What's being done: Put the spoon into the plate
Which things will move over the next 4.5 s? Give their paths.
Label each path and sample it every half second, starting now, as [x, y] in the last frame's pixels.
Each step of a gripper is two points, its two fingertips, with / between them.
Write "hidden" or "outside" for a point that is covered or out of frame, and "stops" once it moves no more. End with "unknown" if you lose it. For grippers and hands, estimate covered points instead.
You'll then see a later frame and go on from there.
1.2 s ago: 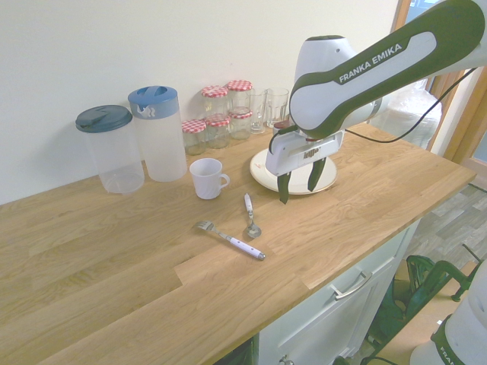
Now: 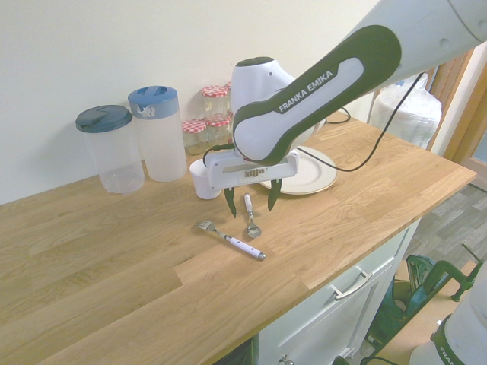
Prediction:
white-handled spoon: [251, 217] [251, 217] [251, 217] [251, 217] [253, 211] [258, 200] [288, 183] [311, 170] [307, 172] [304, 174]
gripper: [300, 198]/[275, 200] [297, 199]/[273, 201] [296, 198]/[274, 199] [293, 197]/[280, 198] [288, 197]/[283, 198] [290, 179]/[288, 179] [327, 166]/[326, 166] [333, 172]/[332, 172] [332, 174]/[331, 174] [335, 168]/[325, 168]

